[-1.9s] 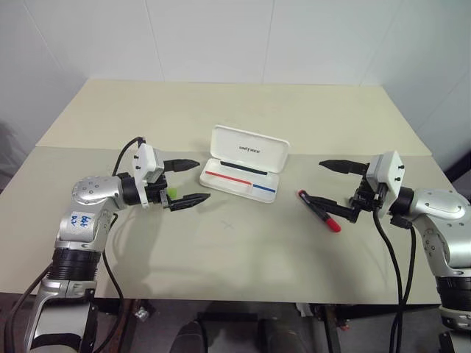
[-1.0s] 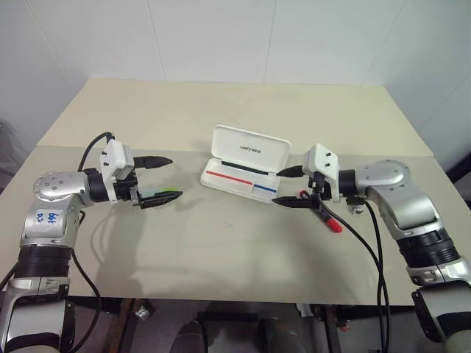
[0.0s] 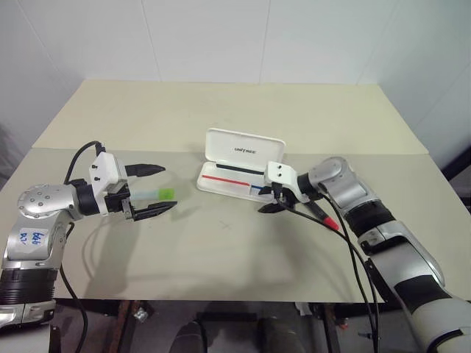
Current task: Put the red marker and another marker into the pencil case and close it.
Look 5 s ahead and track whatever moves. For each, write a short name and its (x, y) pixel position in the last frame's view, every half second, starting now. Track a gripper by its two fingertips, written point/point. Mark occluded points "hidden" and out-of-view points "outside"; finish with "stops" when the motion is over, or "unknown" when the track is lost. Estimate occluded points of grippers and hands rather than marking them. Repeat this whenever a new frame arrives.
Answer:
white pencil case: (241, 165) (237, 165) (238, 178) (248, 199) (250, 193) (248, 196) (246, 199) stops
left gripper: (166, 169)/(177, 202) (163, 168)/(175, 201) (165, 165)/(177, 199) (170, 165)/(181, 199) (173, 163)/(184, 196) (174, 162)/(185, 196) (175, 162)/(185, 196) (183, 168)/(191, 201) (196, 167)/(202, 203) stops
right gripper: (258, 193)/(258, 211) (256, 194)/(255, 201) (264, 207)/(263, 214) (274, 229)/(274, 235) (274, 224)/(274, 231) (271, 227)/(273, 239) (267, 229)/(272, 248) (288, 183)/(286, 213) (330, 187)/(316, 209) (319, 203)/(305, 221) (317, 204)/(311, 213)

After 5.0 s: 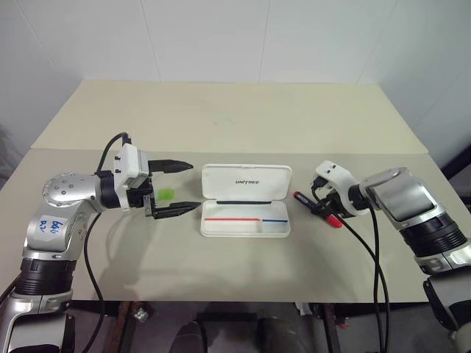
red and black marker: (318, 210) (318, 197) (300, 195) (260, 204) (247, 209) stops
left gripper: (194, 166)/(201, 204) (188, 167)/(195, 203) (178, 169)/(186, 204) (168, 172)/(178, 206) (168, 172)/(179, 207) (171, 170)/(181, 205) (150, 168)/(160, 201) (129, 164)/(128, 196) (140, 178)/(139, 207) (147, 188)/(147, 206) (145, 194)/(142, 206)
right gripper: (317, 204)/(311, 213) (317, 193)/(312, 201) (299, 190)/(295, 199) (258, 199)/(257, 209) (248, 205)/(247, 215) (243, 197)/(246, 226) (280, 163)/(279, 204) (289, 168)/(283, 207) (294, 164)/(284, 202) stops

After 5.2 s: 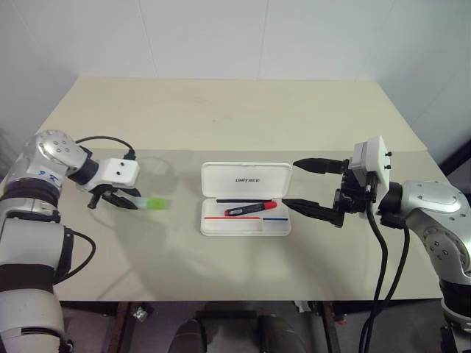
green-capped highlighter: (140, 202) (166, 206) (208, 219) (227, 223) stops
small grey eraser: hidden hidden hidden hidden hidden hidden hidden (353, 202) (343, 201) (323, 201) (303, 201)
left gripper: (141, 196)/(138, 208) (169, 198)/(166, 212) (209, 211)/(207, 225) (227, 214)/(225, 231) (230, 212)/(227, 234) (239, 205)/(232, 230) (235, 175)/(227, 208) (212, 144)/(207, 182) (199, 143)/(195, 182) (199, 151)/(195, 190) (199, 159)/(194, 198)
right gripper: (292, 163)/(281, 200) (295, 175)/(286, 209) (296, 185)/(287, 220) (297, 188)/(287, 223) (297, 187)/(286, 222) (299, 186)/(287, 219) (326, 182)/(309, 207) (361, 183)/(340, 199) (352, 190)/(336, 205) (328, 193)/(319, 206) (305, 196)/(302, 206)

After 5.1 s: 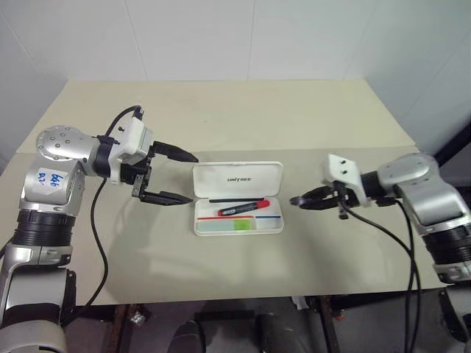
white pencil case: (238, 199) (238, 199) (238, 199) (238, 199) (239, 199) (240, 199) (241, 199) (244, 199) (244, 214) stops
small grey eraser: (299, 201) (282, 212) (275, 218) (269, 224) (270, 224) (271, 224) (272, 224) (272, 224) (272, 224) hidden hidden
left gripper: (199, 161)/(194, 200) (198, 170)/(194, 209) (200, 174)/(196, 213) (201, 179)/(198, 218) (194, 175)/(192, 201) (186, 169)/(185, 180) (189, 163)/(188, 166) (205, 168)/(205, 171) (218, 197)/(217, 200) (226, 213)/(225, 216) (213, 200)/(214, 209)
right gripper: (300, 197)/(299, 207) (282, 203)/(282, 219) (274, 204)/(277, 228) (266, 205)/(271, 237) (278, 184)/(280, 217) (296, 168)/(294, 203) (303, 162)/(299, 198) (300, 163)/(295, 198) (296, 164)/(289, 200) (290, 167)/(282, 204) (291, 169)/(283, 206)

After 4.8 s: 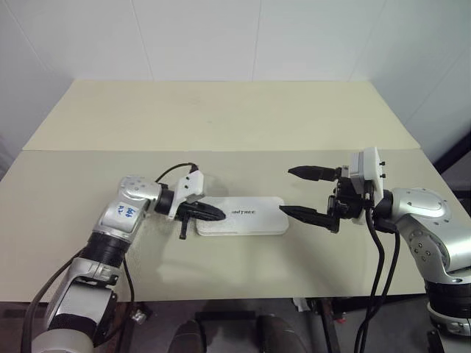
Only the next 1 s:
left gripper: (225, 215)/(224, 218) (194, 178)/(198, 197) (183, 161)/(190, 195)
right gripper: (288, 171)/(279, 207) (296, 168)/(288, 204) (301, 165)/(295, 201)

